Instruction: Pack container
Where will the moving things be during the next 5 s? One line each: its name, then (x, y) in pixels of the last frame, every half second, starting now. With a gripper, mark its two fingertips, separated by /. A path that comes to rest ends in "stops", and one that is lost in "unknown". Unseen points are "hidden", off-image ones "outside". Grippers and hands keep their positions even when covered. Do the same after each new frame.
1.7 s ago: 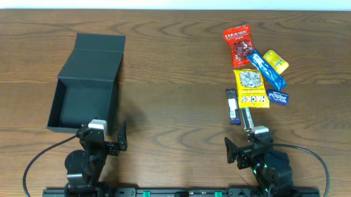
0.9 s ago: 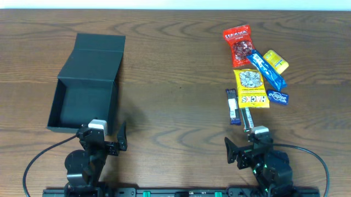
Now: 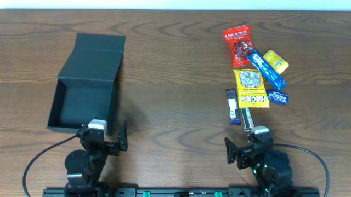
dark open box with lid: (88, 83) (88, 83) (88, 83) (88, 83) (88, 83) (99, 82) (125, 79) (151, 75) (167, 74) stops
left gripper: (126, 121)/(83, 125) (126, 115)/(75, 119) (126, 109)/(66, 112) (114, 104)/(72, 99) (116, 93)/(91, 93) (125, 95)/(116, 95) (152, 94)/(144, 93) (179, 92)/(171, 91) (188, 90)/(179, 88) (173, 86)/(158, 82) (157, 82)/(137, 76)

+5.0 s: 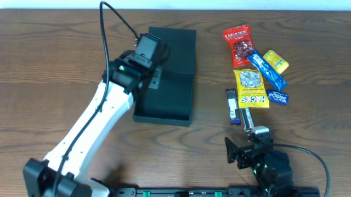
left gripper: (157, 82)/(137, 76) (148, 91)/(136, 88) (146, 94)/(136, 92) (148, 94)/(138, 92) (150, 93)/(139, 92) (151, 88)/(137, 86) (157, 69)/(134, 67) (159, 66)/(132, 63) (156, 66)/(126, 63) (126, 32)/(90, 37) (126, 32)/(90, 36)
right gripper: (226, 138)/(266, 134) (226, 138)/(266, 134) (226, 138)/(266, 134) (226, 138)/(266, 134) (226, 138)/(266, 134) (226, 138)/(266, 134) (226, 138)/(266, 134) (222, 133)/(255, 123) (218, 125)/(243, 109) (219, 80)/(259, 76) (226, 34)/(265, 36)

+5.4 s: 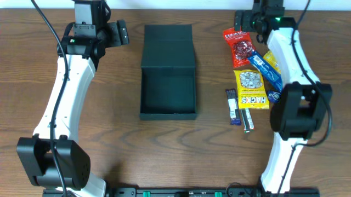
red candy bag: (240, 46) (240, 46) (240, 46) (240, 46) (240, 45) (239, 38) (226, 30) (184, 52) (159, 78) (156, 89) (155, 95)
left gripper: (127, 32)/(90, 36) (127, 32)/(90, 36) (127, 32)/(90, 36) (127, 32)/(90, 36) (127, 32)/(90, 36) (127, 32)/(90, 36) (124, 33)/(88, 37) (111, 34)/(75, 40) (90, 37)/(55, 46) stops
right gripper: (236, 21)/(270, 23) (233, 30)/(264, 31) (230, 39)/(258, 40) (229, 45)/(254, 45) (232, 44)/(250, 44) (233, 38)/(245, 38) (220, 28)/(232, 28) (178, 48)/(190, 46) (150, 75)/(163, 73) (147, 88)/(161, 86) (145, 92)/(160, 91)

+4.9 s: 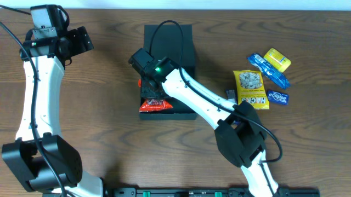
right gripper: (145, 93)/(160, 92) (145, 88)/(163, 86) (146, 91)/(164, 88) (149, 98)/(164, 95) (151, 102)/(164, 98) (168, 73)/(184, 70) (223, 52)/(241, 51) (264, 52)/(281, 51) (261, 64)/(276, 56) (261, 69)/(273, 62) (261, 68)/(270, 62)

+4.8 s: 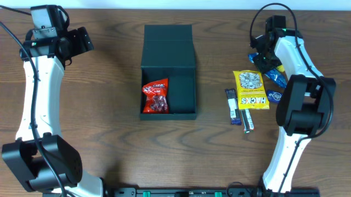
long blue cookie pack: (268, 70) (267, 67) (264, 66) (252, 53) (217, 31) (174, 61) (170, 70) (168, 77) stops
right gripper: (261, 69)/(270, 63) (260, 67)/(269, 62) (258, 66)/(267, 61) (246, 55)/(255, 50) (214, 36)/(221, 28) (172, 67)/(175, 56) (169, 76)/(172, 65) (167, 83)/(170, 73) (168, 81)/(172, 70) (176, 74)/(183, 62) (206, 61)/(221, 53)

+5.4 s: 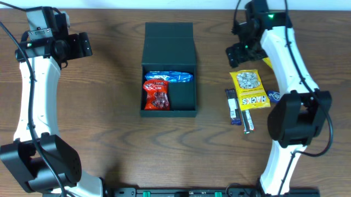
yellow Hacks candy bag: (250, 90) (250, 90) (250, 90) (250, 90) (244, 74) (227, 61) (181, 73) (162, 83) (159, 87) (155, 90) (153, 92)
right gripper: (230, 58)/(258, 52) (236, 72)/(265, 66) (235, 82)/(263, 77) (240, 83)/(258, 80) (237, 67)/(251, 65) (222, 54)/(235, 51) (175, 67)/(188, 64) (155, 77)/(168, 74) (150, 81)/(163, 78) (145, 86)/(158, 82) (141, 88)/(155, 84)

